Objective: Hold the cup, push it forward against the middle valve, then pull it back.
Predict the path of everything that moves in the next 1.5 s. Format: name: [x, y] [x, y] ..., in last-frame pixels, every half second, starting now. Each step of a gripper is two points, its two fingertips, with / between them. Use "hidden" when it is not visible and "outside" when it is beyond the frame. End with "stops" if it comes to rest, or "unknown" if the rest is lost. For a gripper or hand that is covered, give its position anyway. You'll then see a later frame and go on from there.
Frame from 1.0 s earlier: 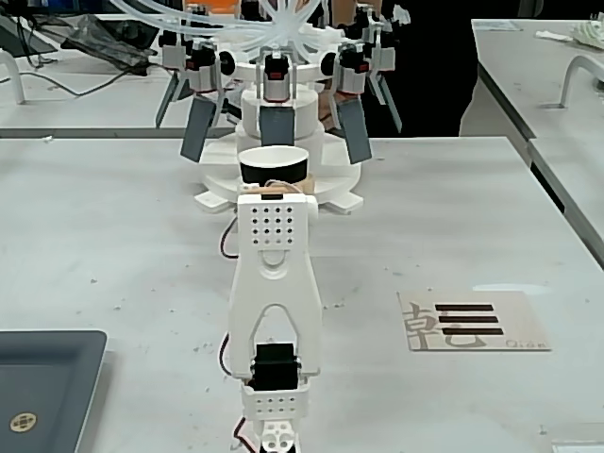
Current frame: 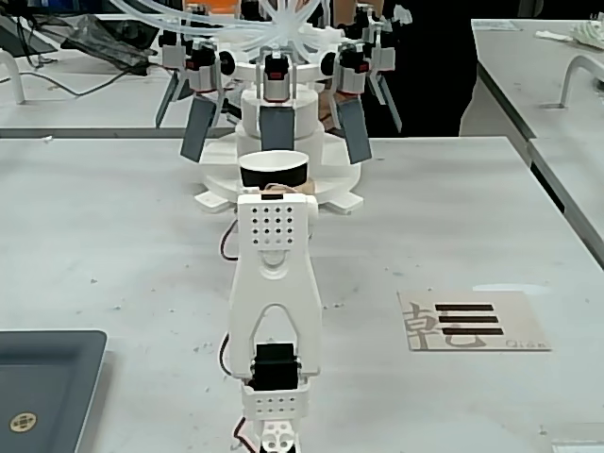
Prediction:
black paper cup with white interior: [274, 183] [276, 181] [275, 169] [276, 196]
robot gripper: [243, 186]/[309, 183] [245, 184]/[309, 181] [244, 172]/[307, 169] [245, 200]/[310, 196]

